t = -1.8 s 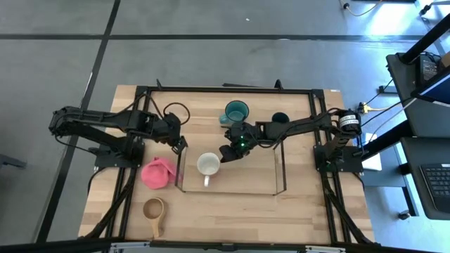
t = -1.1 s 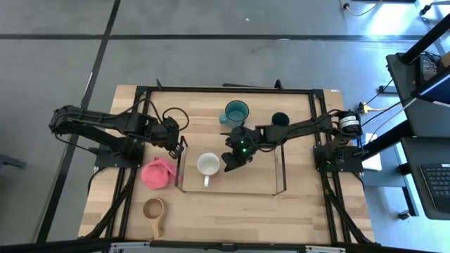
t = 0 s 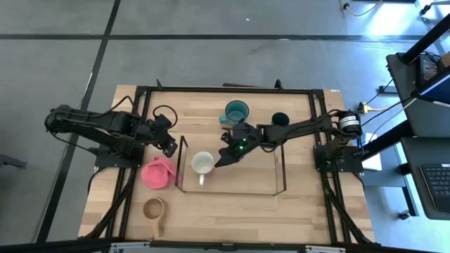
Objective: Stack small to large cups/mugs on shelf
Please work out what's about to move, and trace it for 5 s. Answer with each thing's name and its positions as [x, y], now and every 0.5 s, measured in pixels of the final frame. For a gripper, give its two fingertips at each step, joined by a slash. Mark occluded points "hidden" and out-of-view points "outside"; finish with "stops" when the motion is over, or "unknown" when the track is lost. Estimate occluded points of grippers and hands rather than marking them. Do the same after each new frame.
robot's left gripper: [174, 140]/[175, 140] [174, 140]/[175, 140] [174, 140]/[175, 140] [179, 133]/[180, 133] [201, 140]/[202, 140] [219, 146]/[219, 146] [220, 157]/[220, 158] stops
robot's right gripper: [214, 166]/[214, 166] [215, 166]/[215, 166] [212, 164]/[212, 164] [212, 151]/[212, 151] [218, 122]/[218, 122] [234, 111]/[234, 110] [235, 112]/[235, 112] [235, 112]/[235, 112] [237, 113]/[237, 112] [245, 102]/[245, 102] [253, 100]/[253, 100]

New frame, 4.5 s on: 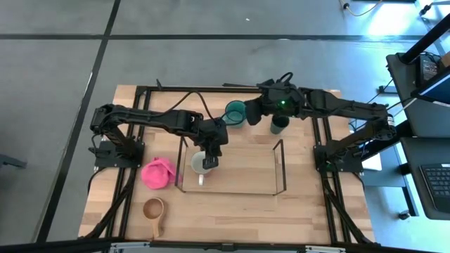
white mug: [202, 164] [202, 164] [201, 164] [199, 165] [197, 166] [191, 167] stops
robot's left gripper: [221, 154]/[221, 155] [221, 155]/[221, 155] [223, 156]/[224, 157] [218, 157]/[218, 158] [214, 160]/[214, 160] [209, 159]/[209, 160] [217, 157]/[217, 158] [204, 147]/[204, 148] [195, 137]/[195, 138] [194, 141]/[194, 142] [197, 141]/[197, 142]
robot's right gripper: [245, 102]/[245, 102] [253, 100]/[253, 100] [257, 96]/[258, 96] [257, 96]/[258, 96] [258, 96]/[258, 96] [258, 95]/[258, 95] [259, 97]/[260, 96] [260, 98]/[260, 98] [263, 106]/[264, 106] [258, 107]/[258, 107] [258, 109]/[258, 108]

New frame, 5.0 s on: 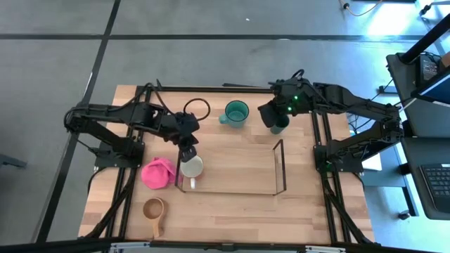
robot's left gripper: [197, 141]/[197, 142] [198, 132]/[198, 132] [200, 129]/[200, 130] [200, 129]/[200, 130] [202, 128]/[202, 129] [202, 127]/[202, 128] stops
robot's right gripper: [258, 109]/[258, 108] [259, 99]/[259, 99] [267, 98]/[267, 98] [288, 103]/[289, 103] [286, 120]/[290, 117] [283, 124]/[288, 122] [278, 123]/[283, 121] [274, 116]/[279, 115] [282, 115]/[287, 113] stops

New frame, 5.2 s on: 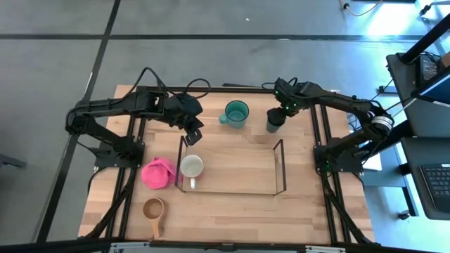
dark green cup: [275, 122] [274, 121] [268, 123] [261, 126] [255, 129] [234, 145] [221, 157] [216, 164] stops
robot's left gripper: [202, 125]/[203, 125] [202, 125]/[203, 125] [202, 124]/[203, 125] [202, 124]/[202, 124] [202, 123]/[202, 124] [194, 126]/[194, 127] [182, 132]/[182, 133] [179, 143]/[180, 144] stops
robot's right gripper: [279, 117]/[284, 114] [281, 116]/[282, 115] [279, 118]/[279, 118] [273, 113]/[273, 113] [261, 121]/[261, 121] [239, 136]/[239, 136] [226, 150]/[226, 150] [223, 159]/[223, 158] [219, 165]/[219, 165] [222, 161]/[222, 160] [221, 160]/[221, 160]

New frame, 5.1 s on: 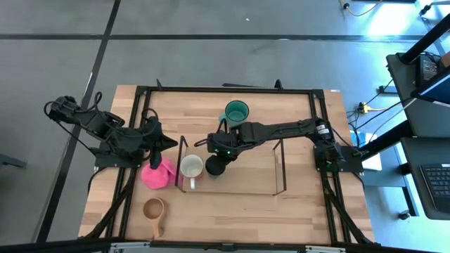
robot's right gripper: [221, 160]/[221, 160] [220, 160]/[220, 160] [219, 161]/[220, 161] [221, 161]/[222, 160] [219, 162]/[223, 159] [220, 159]/[223, 156] [231, 159]/[231, 159] [229, 164]/[229, 164] [226, 167]/[226, 167] [236, 145]/[237, 144] [232, 116]/[234, 114]

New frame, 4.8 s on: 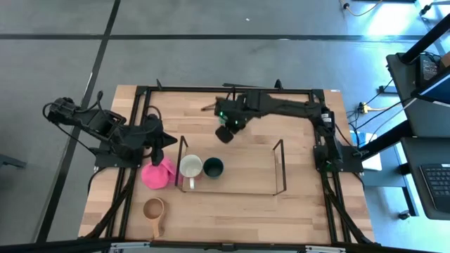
robot's left gripper: [177, 140]/[177, 141] [178, 129]/[178, 129] [177, 118]/[177, 119] [175, 111]/[175, 111] [174, 109]/[174, 109] [173, 106]/[173, 106] [173, 105]/[174, 105] [174, 105]/[174, 106] stops
robot's right gripper: [230, 129]/[231, 128] [241, 106]/[246, 102] [245, 107]/[251, 103] [243, 112]/[249, 108] [246, 111]/[249, 109] [249, 108]/[250, 107] [248, 109]/[250, 107] [239, 110]/[239, 109] [238, 108]/[241, 105] [244, 112]/[248, 109] [243, 115]/[248, 112]

